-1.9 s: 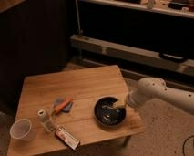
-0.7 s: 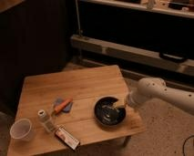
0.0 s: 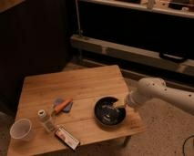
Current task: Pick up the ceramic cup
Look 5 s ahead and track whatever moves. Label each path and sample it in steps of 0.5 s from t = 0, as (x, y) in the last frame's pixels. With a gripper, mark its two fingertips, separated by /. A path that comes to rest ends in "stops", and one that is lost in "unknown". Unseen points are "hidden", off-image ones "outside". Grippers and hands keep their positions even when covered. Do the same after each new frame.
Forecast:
robot's right gripper: (114, 106)/(132, 108) (108, 104)/(127, 104) (85, 99)/(105, 92) (83, 99)/(103, 91) (73, 103)/(91, 90) (63, 105)/(79, 88) (53, 100)/(68, 83) (46, 107)/(60, 87) (43, 110)/(57, 89) stops

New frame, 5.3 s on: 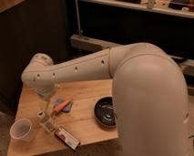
translucent plastic cup: (22, 130) (22, 130) (22, 130) (22, 130) (22, 130) (22, 130) (22, 130) (22, 130) (23, 129) (23, 125) (24, 120)
robot's right gripper: (43, 110)/(56, 89) (43, 108)/(56, 88) (39, 93)/(52, 75) (29, 94)/(42, 76) (12, 111)/(25, 89) (14, 121)/(25, 99) (18, 126)/(28, 104) (19, 127)/(29, 106) (21, 126)/(28, 111) (24, 120)/(26, 116) (24, 114)/(24, 113)

